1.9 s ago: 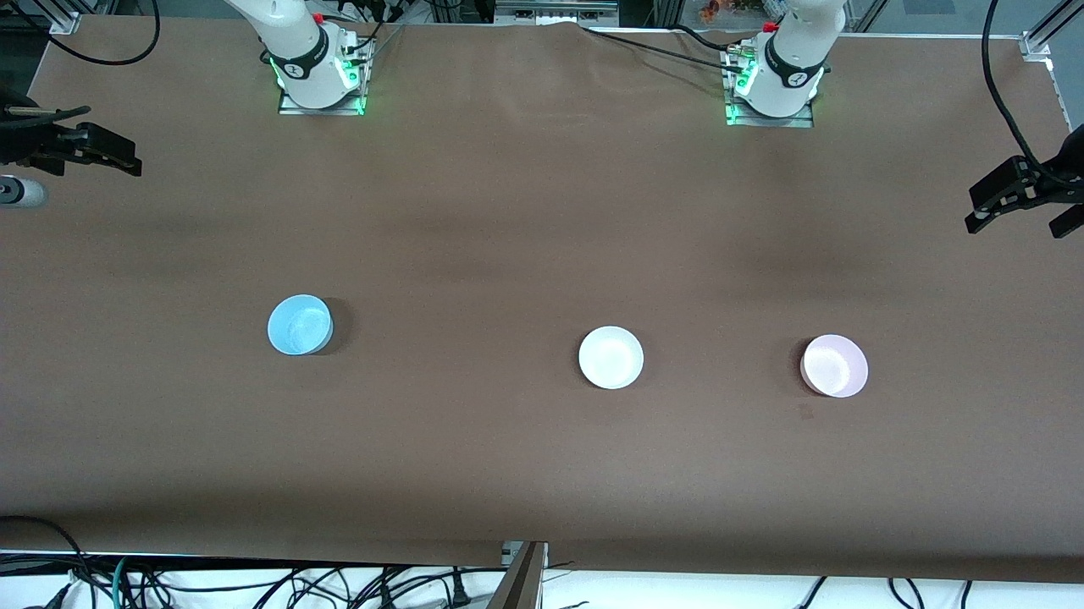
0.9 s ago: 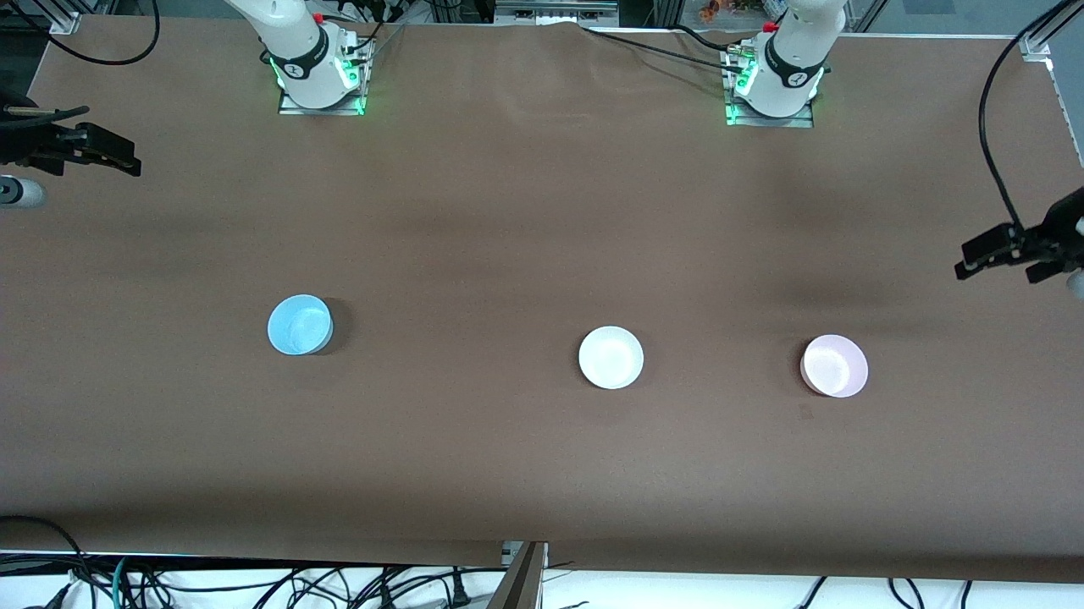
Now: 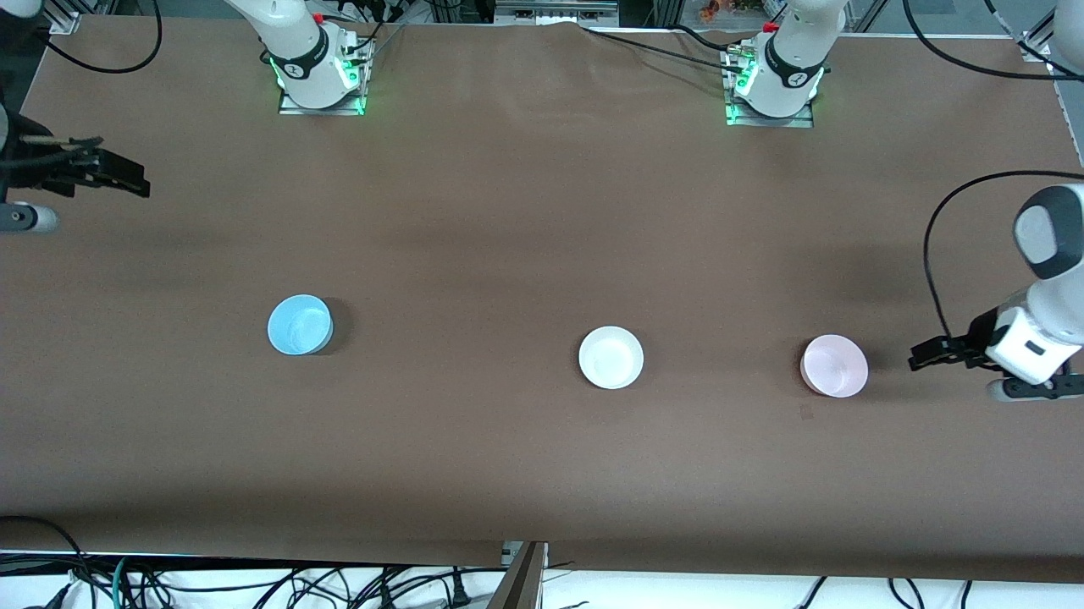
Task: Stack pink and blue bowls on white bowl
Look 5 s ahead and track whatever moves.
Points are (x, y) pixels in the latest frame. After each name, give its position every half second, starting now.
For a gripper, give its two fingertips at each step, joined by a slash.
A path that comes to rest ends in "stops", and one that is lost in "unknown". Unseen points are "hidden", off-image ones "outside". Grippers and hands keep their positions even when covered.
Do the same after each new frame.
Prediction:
pink bowl: (833, 365) (833, 365) (833, 365) (833, 365) (833, 365) (833, 365) (834, 365) (835, 365) (833, 369) (789, 372) (744, 374)
robot's left gripper: (911, 366)/(962, 363) (868, 361)/(913, 356) (854, 359)/(896, 350) (845, 359)/(881, 351) (846, 360)/(878, 353) (853, 362)/(873, 358) (857, 363)/(870, 360) (862, 363)/(863, 363) (865, 366)/(866, 366) (858, 379)/(859, 379) (794, 373)/(795, 373)
robot's right gripper: (76, 192)/(145, 192) (130, 242)/(189, 241) (173, 288)/(226, 288) (200, 313)/(248, 314) (217, 325)/(263, 326) (229, 334)/(273, 335) (240, 334)/(281, 336) (246, 332)/(285, 333) (252, 328)/(282, 328) (257, 327)/(280, 327) (267, 327)/(279, 327)

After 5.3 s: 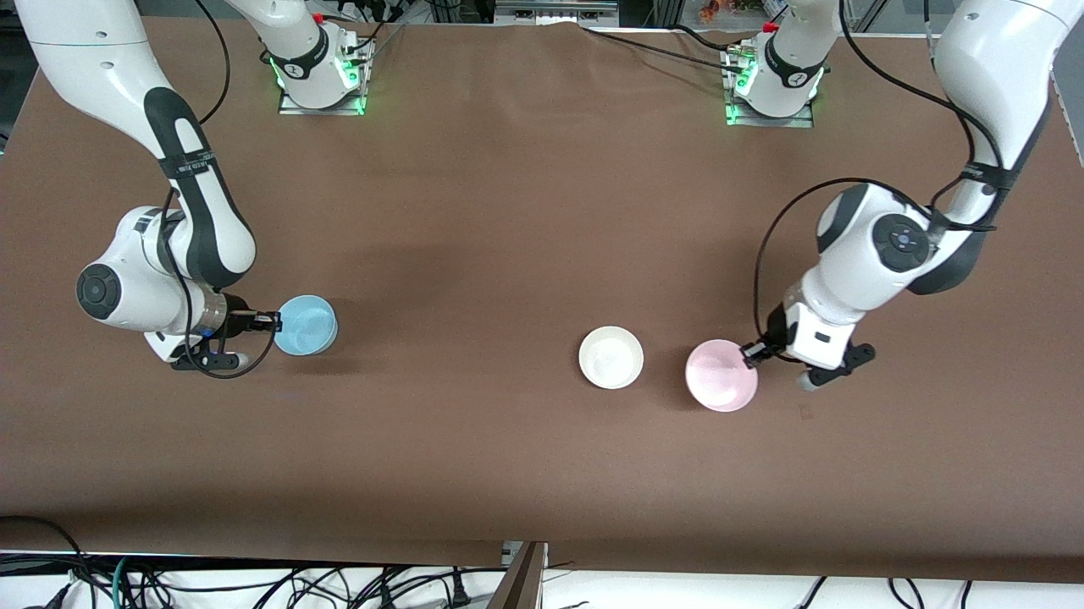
blue bowl: (305, 325) (305, 325) (312, 325) (338, 321) (374, 323) (395, 323) (418, 325) (442, 326) (462, 326) (507, 333) (559, 341)
pink bowl: (722, 376) (669, 362) (638, 349) (620, 342) (614, 343) stops
robot's left gripper: (747, 363)/(748, 363) (696, 349)/(697, 348) (660, 333)/(661, 332) (644, 326)/(645, 325) (636, 327)/(637, 326) (637, 329)/(638, 328) (637, 332)/(638, 331) (635, 336)/(640, 332) (632, 349)/(647, 336) (672, 369)/(687, 351) (780, 374)/(799, 357)
robot's right gripper: (274, 327)/(278, 327) (275, 327)/(276, 327) (280, 328)/(280, 328) (306, 327)/(307, 327) (345, 326)/(346, 326) (362, 325)/(362, 325) (394, 324)/(395, 324) (401, 324)/(402, 324) (420, 322)/(421, 322) (494, 331)/(495, 332) (560, 340)/(561, 340)

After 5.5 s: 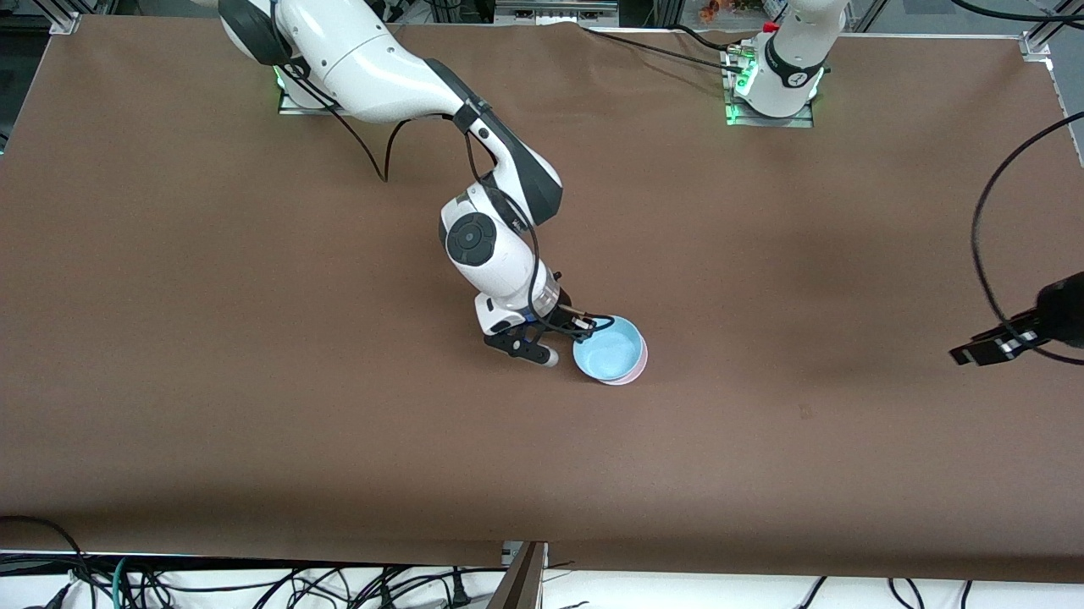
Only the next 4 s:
robot's left gripper: (956, 356)/(976, 343) (977, 335)/(1003, 325) (986, 329)/(1018, 318) (992, 334)/(1041, 317) (995, 334)/(1049, 316) (977, 320)/(1041, 300) (994, 262)/(1061, 245) (973, 243)/(1035, 228) (958, 247)/(1024, 239)
robot's right gripper: (580, 339)/(581, 339) (586, 336)/(587, 336) (586, 336)/(587, 337) (585, 337)/(586, 337) (583, 335)/(591, 338) (556, 331)/(596, 343) (439, 344)/(489, 341) (276, 307)/(335, 301) (121, 242)/(188, 242)

